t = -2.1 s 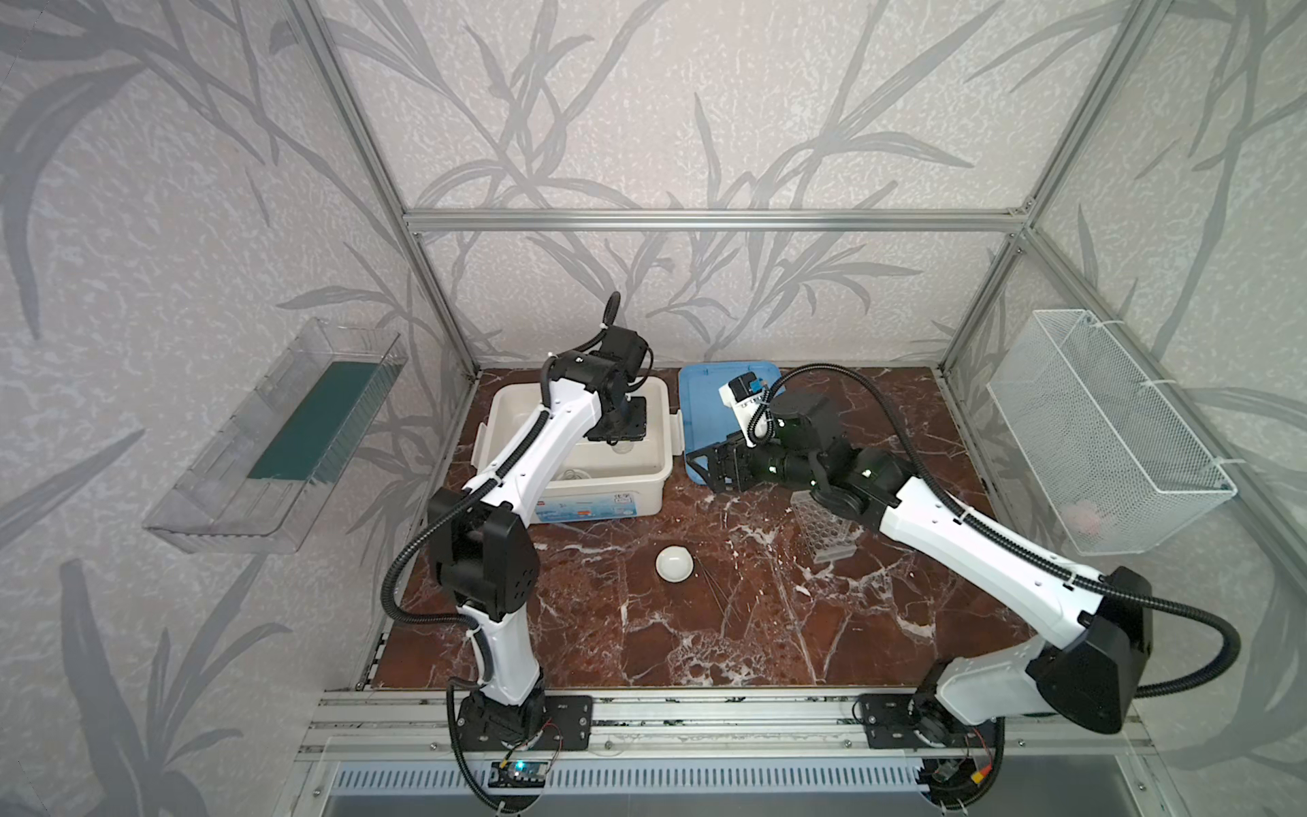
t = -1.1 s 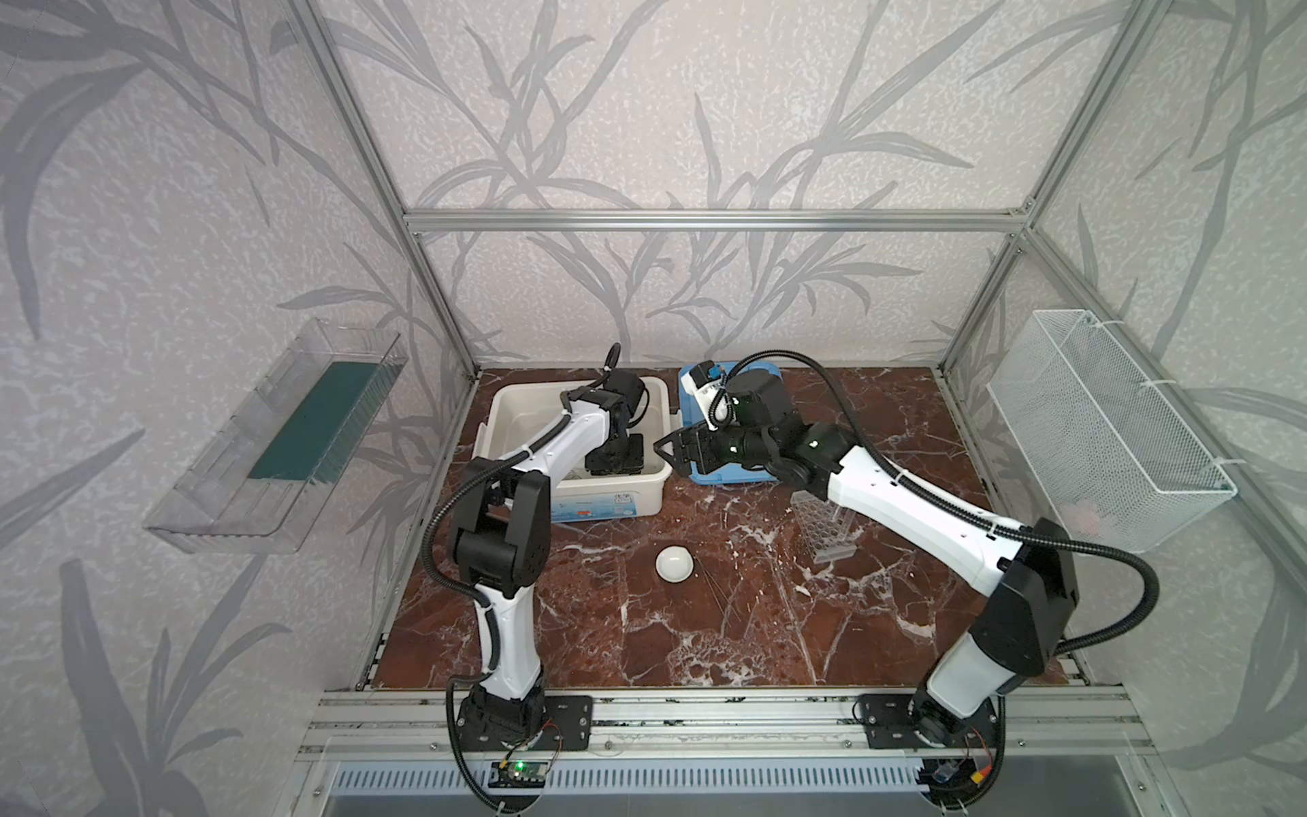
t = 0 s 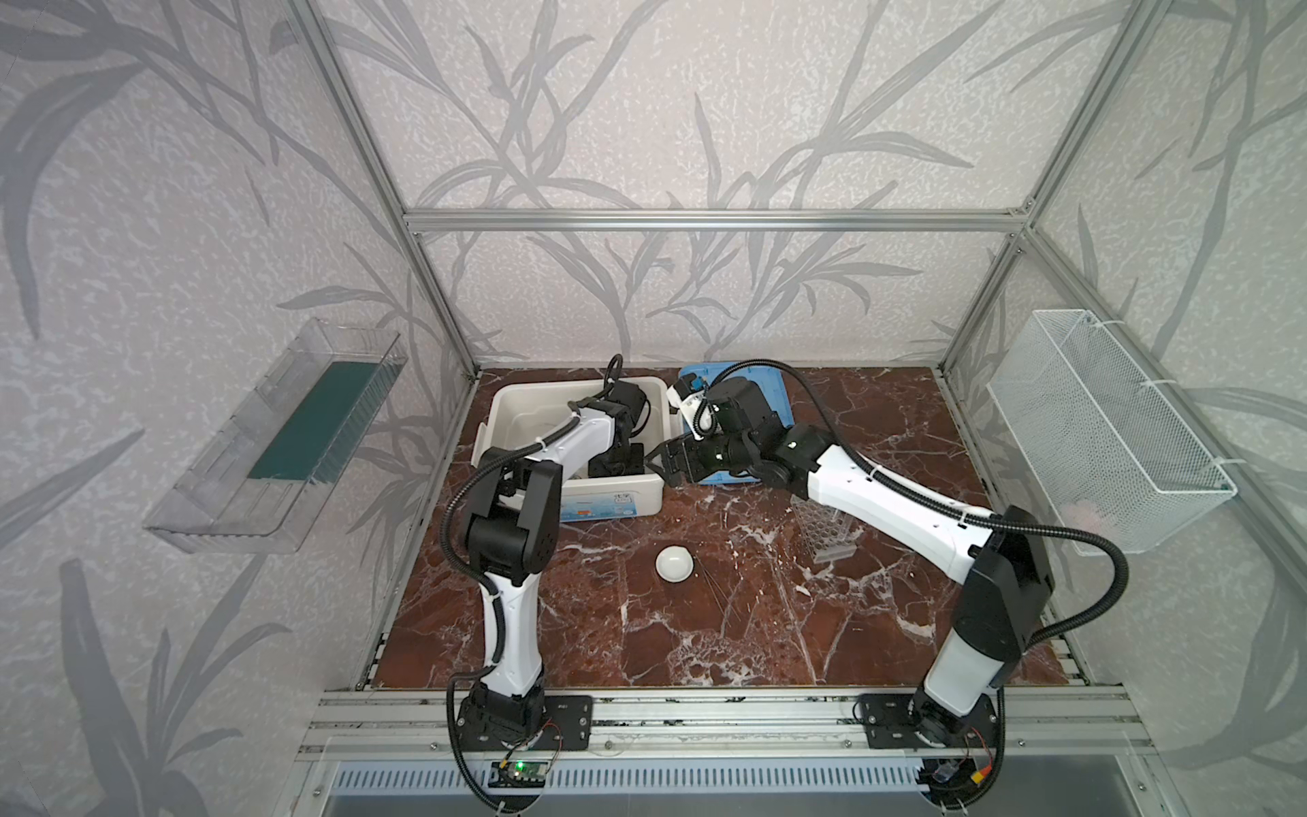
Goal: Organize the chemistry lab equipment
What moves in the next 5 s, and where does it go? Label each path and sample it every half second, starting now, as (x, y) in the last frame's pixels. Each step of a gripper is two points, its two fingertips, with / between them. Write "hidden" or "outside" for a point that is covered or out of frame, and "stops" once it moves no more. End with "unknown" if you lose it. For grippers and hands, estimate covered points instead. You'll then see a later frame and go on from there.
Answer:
robot's left gripper: (611, 481)/(635, 480) (607, 484)/(638, 482) (599, 452)/(642, 448) (596, 417)/(639, 412) (634, 509)/(672, 516) (645, 562)/(696, 573) (648, 568)/(694, 578) (648, 569)/(690, 579) (649, 568)/(691, 578) stops
robot's right gripper: (645, 462)/(681, 445) (645, 462)/(682, 445) (649, 462)/(691, 442) (699, 474)/(744, 450) (732, 529)/(774, 503) (740, 556)/(781, 531) stops

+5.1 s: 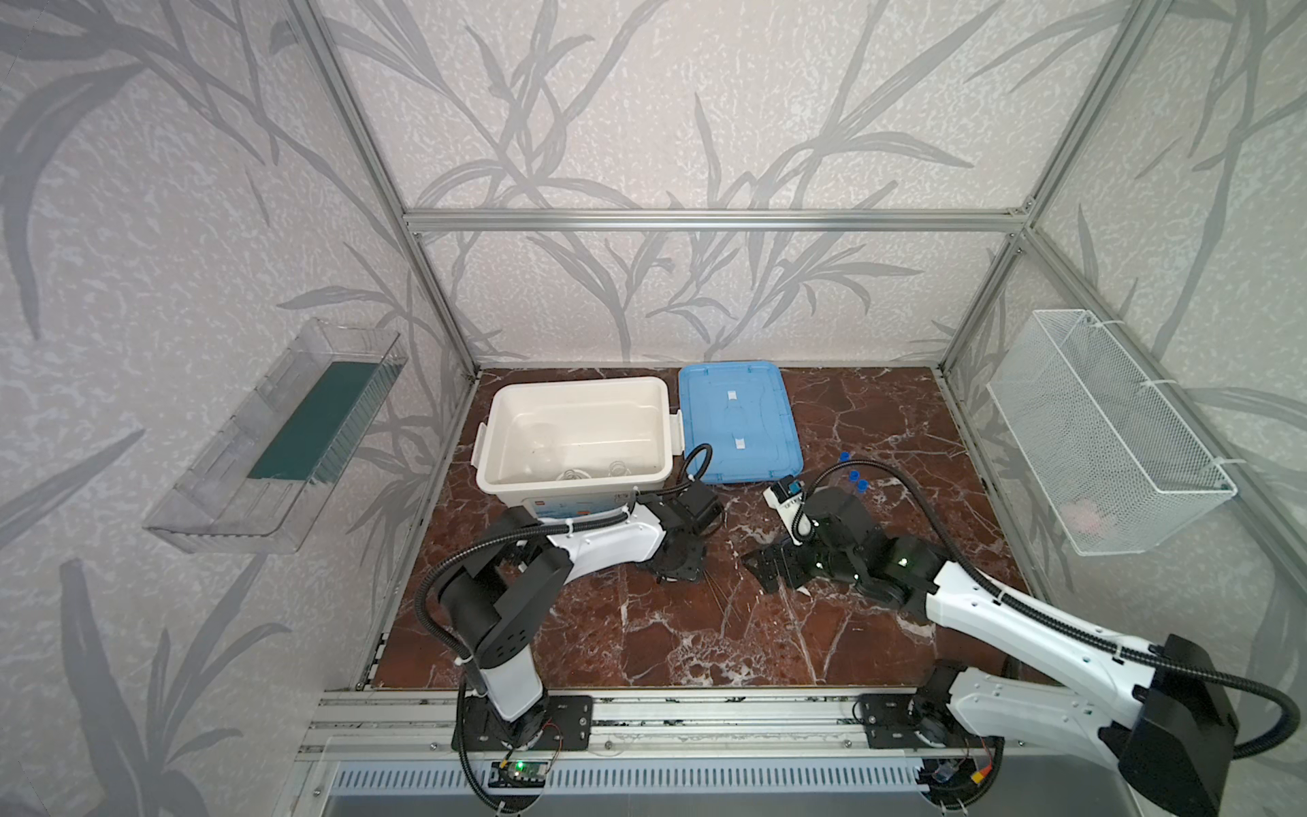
robot's left gripper: (657, 563)/(692, 571) (658, 563)/(690, 570) (658, 554)/(691, 561) (656, 479)/(694, 485) (591, 415)/(626, 413) (566, 425)/(598, 421) (572, 448)/(602, 443) (576, 458)/(605, 453) stops
robot's right gripper: (743, 561)/(785, 538) (742, 563)/(784, 539) (744, 560)/(785, 535) (741, 508)/(784, 475) (673, 442)/(716, 415) (629, 442)/(669, 423) (621, 448)/(661, 430) (624, 455)/(663, 437) stops

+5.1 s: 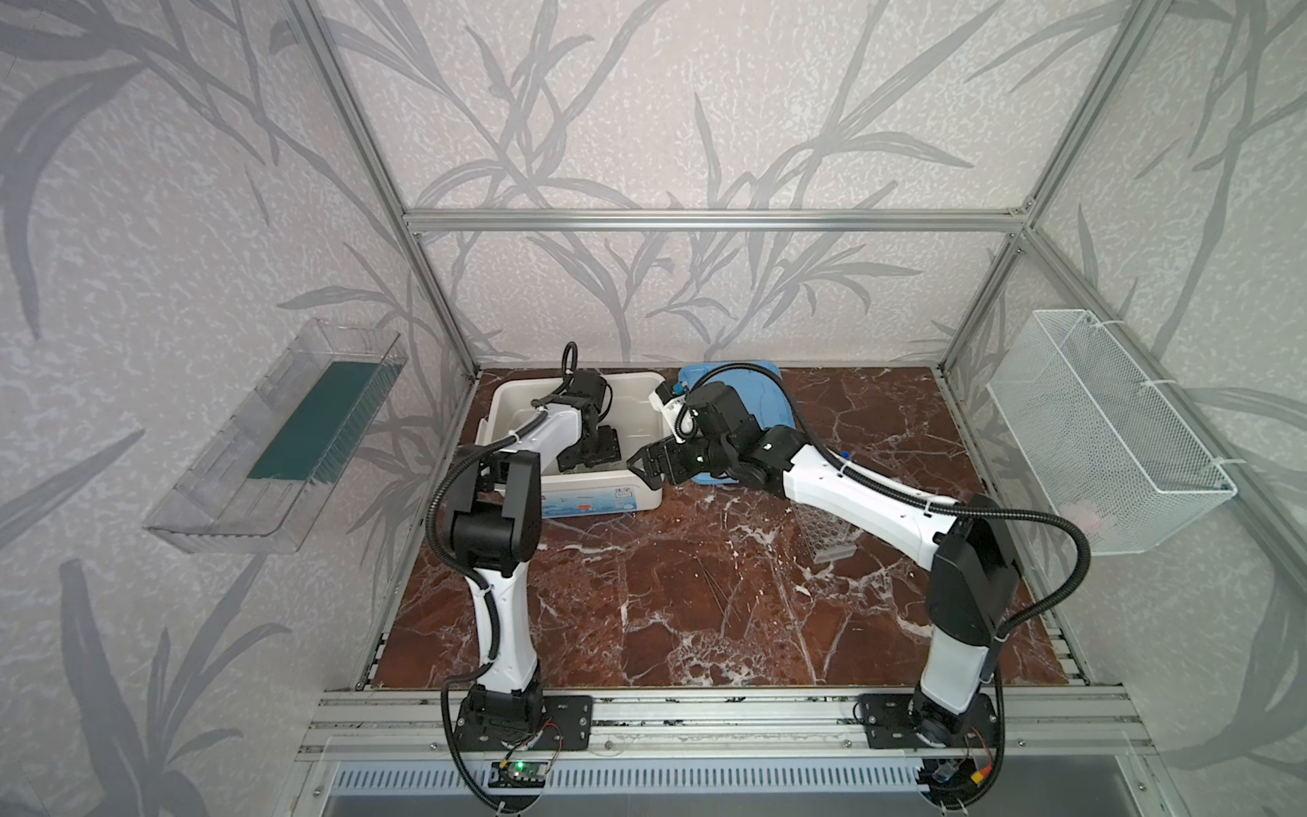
thin metal spatula: (719, 588) (719, 588) (719, 588) (719, 588) (719, 588) (719, 588) (719, 588) (719, 588) (719, 588) (716, 586) (711, 550)
robot's left gripper: (575, 464)/(610, 456) (568, 421)/(611, 409) (602, 404)/(652, 395) (653, 501)/(706, 494) (682, 561)/(725, 544) (699, 586)/(723, 573) (707, 590)/(730, 579) (706, 596)/(725, 587) (714, 597)/(723, 593) (717, 594)/(718, 593) (701, 547)/(702, 547)
robot's right gripper: (628, 465)/(667, 447) (649, 463)/(690, 440) (717, 490)/(763, 464) (771, 538)/(818, 515) (786, 545)/(835, 526) (794, 548)/(845, 530) (793, 549)/(844, 531) (795, 549)/(846, 531) (796, 550)/(847, 531) (797, 550)/(848, 531) (796, 540)/(847, 521)

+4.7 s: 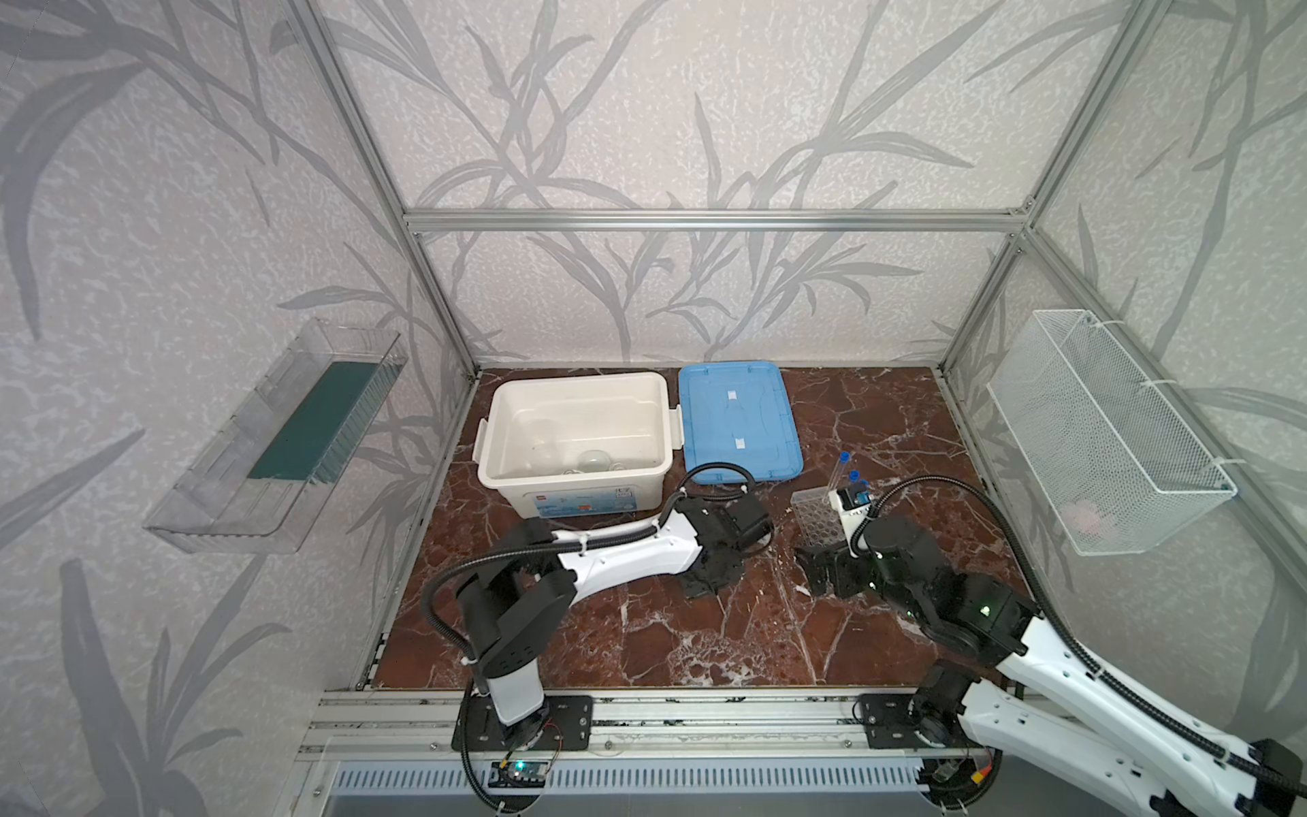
thin metal spatula: (715, 584) (709, 527) (647, 445) (640, 434) (645, 448) hidden hidden hidden hidden hidden hidden
robot's left gripper: (711, 581)/(712, 581) (704, 505)/(705, 505) (637, 413)/(638, 413) (643, 425)/(644, 425) (649, 454)/(649, 454) (652, 460)/(653, 460) (649, 460)/(650, 460) (650, 459)/(651, 459) (657, 457)/(658, 457) (648, 458)/(655, 457) (643, 459)/(656, 457)
robot's right gripper: (798, 549)/(849, 531) (779, 517)/(830, 495) (692, 439)/(738, 416) (682, 426)/(725, 411) (683, 432)/(726, 417) (684, 433)/(727, 418) (686, 434)/(729, 419) (687, 435)/(730, 420) stops

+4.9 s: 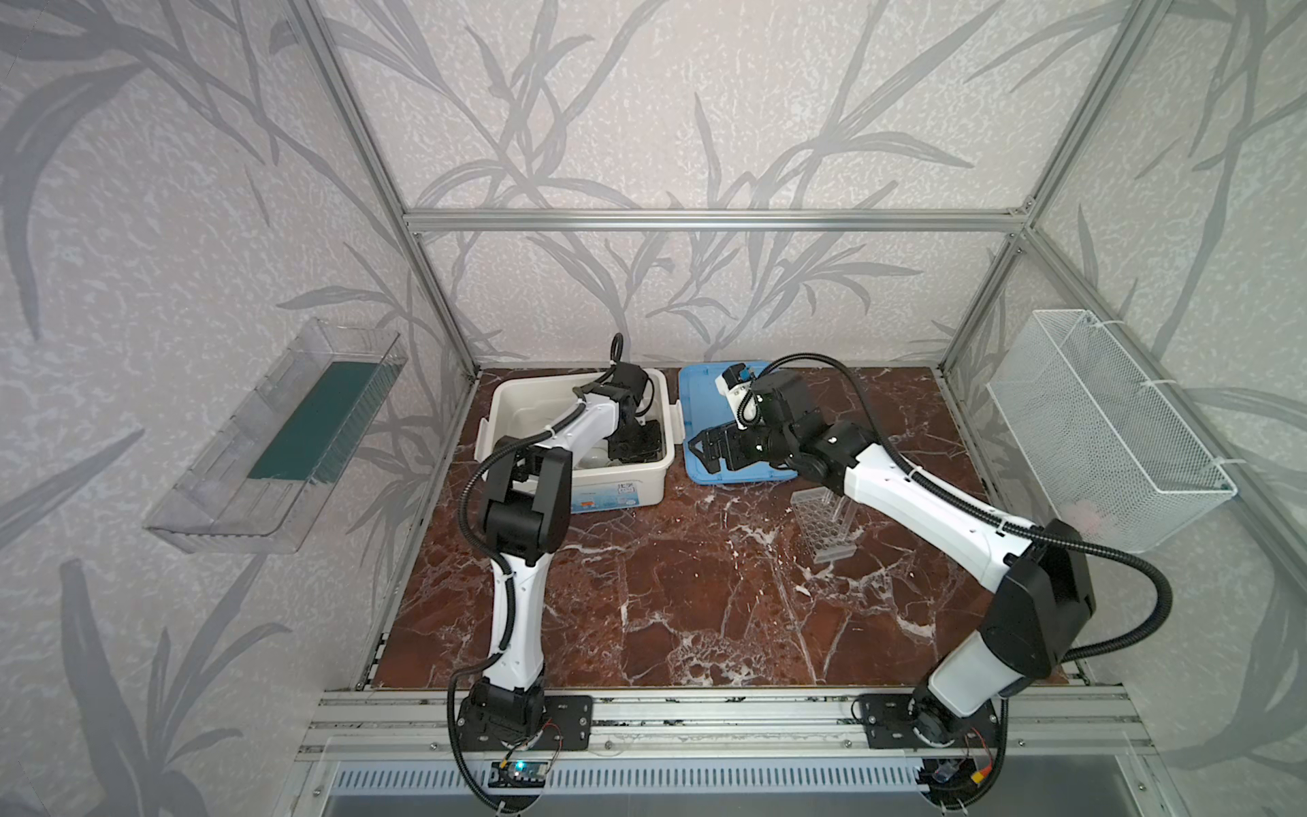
robot's left gripper: (644, 459)/(656, 456) (629, 454)/(653, 450) (606, 409)/(654, 398) (626, 423)/(679, 415) (669, 466)/(718, 457) (701, 480)/(749, 472) stops
robot's right gripper: (691, 444)/(734, 430) (694, 441)/(737, 426) (726, 404)/(772, 391) (765, 415)/(806, 409) (784, 418)/(806, 415) (787, 438)/(799, 436) (787, 442)/(798, 440) (788, 445)/(800, 444) stops

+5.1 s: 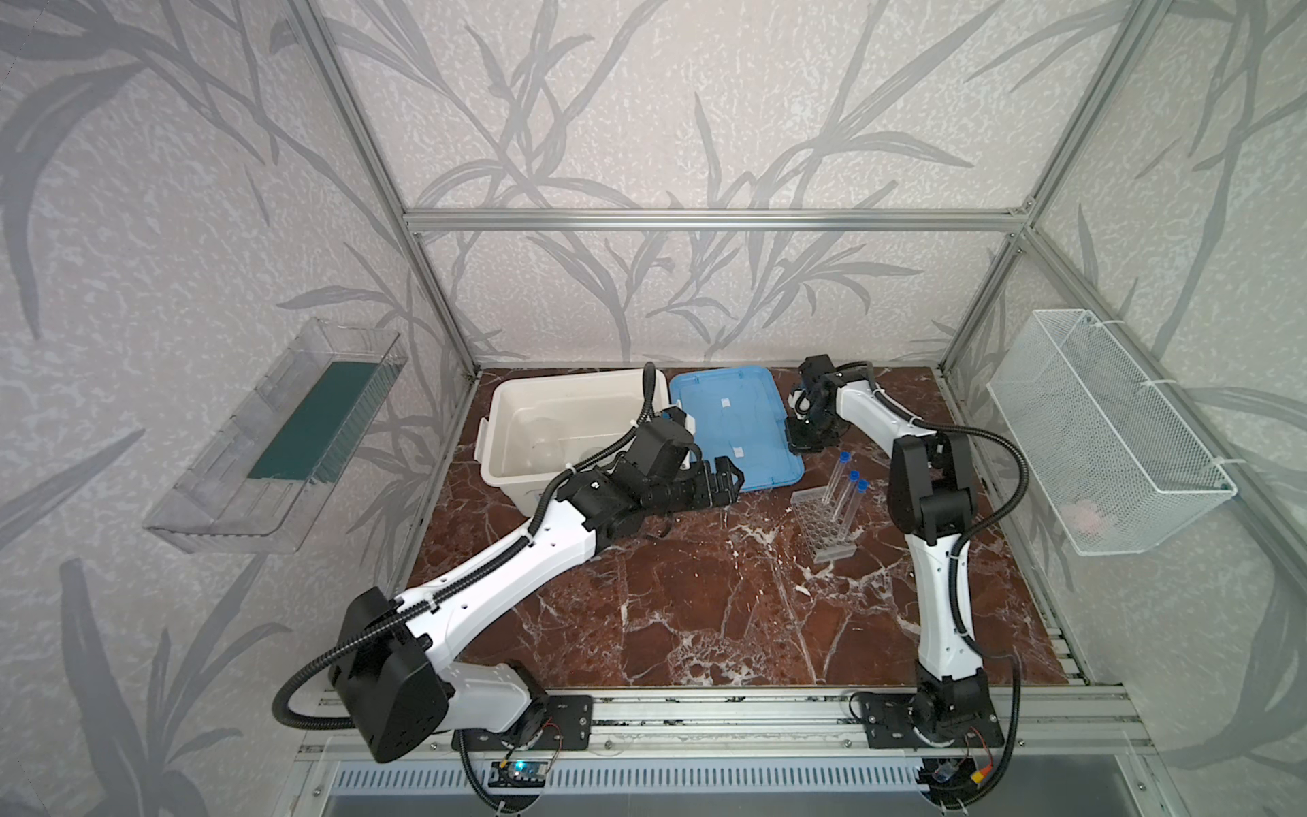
blue plastic lid: (733, 429) (748, 391) (778, 361) (791, 343) (785, 348) (778, 354) (763, 364) (750, 343) (756, 359) (755, 370) (748, 374)
robot's left gripper: (694, 487)/(742, 478) (690, 485)/(738, 476) (692, 461)/(739, 458) (689, 415)/(731, 419) (707, 401)/(727, 404) (714, 409)/(724, 410) (699, 417)/(705, 418) (678, 383)/(685, 388) (679, 384)/(684, 391) (690, 404)/(693, 411) (699, 438)/(701, 443)
robot's right gripper: (795, 451)/(797, 451) (811, 416)/(813, 416) (845, 401)/(847, 401) (875, 400)/(878, 400) (859, 418)/(861, 418) (847, 424)/(849, 424) (811, 416)/(849, 425) (835, 322)/(862, 344) (856, 310)/(876, 339) (819, 332)/(835, 359) (806, 354)/(812, 370)

